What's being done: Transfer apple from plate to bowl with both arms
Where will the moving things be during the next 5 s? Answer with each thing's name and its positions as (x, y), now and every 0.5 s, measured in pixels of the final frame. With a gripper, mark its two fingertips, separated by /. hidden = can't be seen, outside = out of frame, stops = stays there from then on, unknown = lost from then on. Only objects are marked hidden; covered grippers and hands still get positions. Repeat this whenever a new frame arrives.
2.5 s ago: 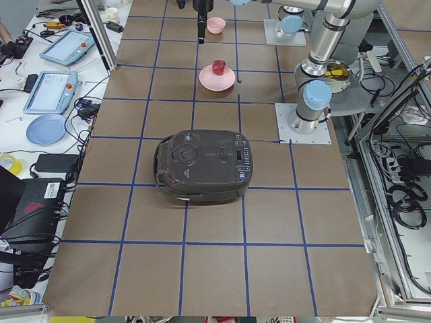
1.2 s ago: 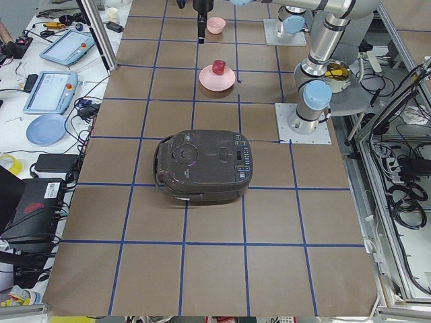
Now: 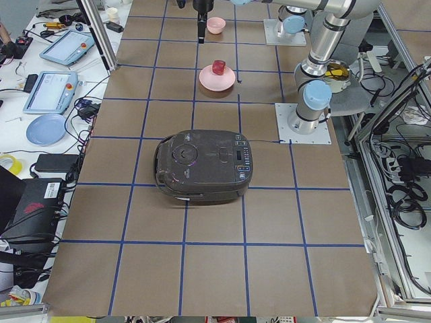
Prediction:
red apple: (219, 67) (219, 67) (219, 67) (219, 67) (219, 67) (219, 67) (219, 67) (217, 65) (213, 63) (209, 61) (205, 59)
pink plate: (217, 78) (217, 78) (217, 78) (217, 78) (217, 78) (217, 78) (217, 78) (214, 77) (211, 76) (208, 75) (205, 75)
robot's left gripper: (201, 45)/(201, 31) (201, 45)/(201, 31) (200, 47)/(201, 34) (201, 53)/(200, 40) (212, 60)/(211, 48) (217, 69)/(216, 58) (218, 75)/(218, 65) (216, 76)/(217, 66) (209, 72)/(209, 62) (204, 70)/(205, 59) (203, 68)/(204, 58)
robot's right gripper: outside outside outside outside outside (214, 14)/(218, 7) (215, 25)/(218, 18) (217, 29)/(220, 23) (217, 25)/(217, 25) (209, 21)/(209, 21) (208, 29)/(208, 29)

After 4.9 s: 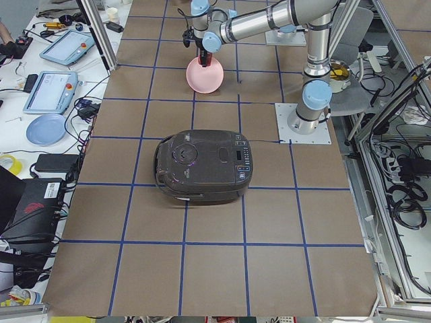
red apple: (205, 59) (203, 59) (202, 57) (205, 52) (208, 47) (211, 43) (216, 46) (215, 48) (215, 50) stops
robot's left gripper: (203, 68)/(204, 58) (198, 69)/(201, 60) (198, 66)/(201, 57) (199, 65)/(200, 55) (204, 56)/(202, 47) (213, 51)/(209, 42) (217, 55)/(214, 46) (217, 58)/(214, 49) (216, 57)/(213, 48) (210, 51)/(207, 39) (212, 37)/(212, 24)
robot's right gripper: (208, 28)/(208, 27) (212, 40)/(212, 40) (216, 47)/(216, 47) (217, 51)/(217, 51) (210, 47)/(211, 42) (202, 31)/(205, 24) (203, 16)/(206, 8) (203, 11)/(206, 2) (200, 1)/outside (200, 0)/outside outside

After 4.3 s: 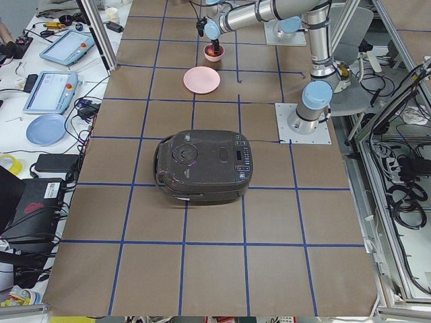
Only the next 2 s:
robot's left gripper: (214, 55)/(211, 44) (210, 44)/(209, 32) (215, 30)/(215, 17) (208, 35)/(209, 22) (203, 44)/(203, 31)

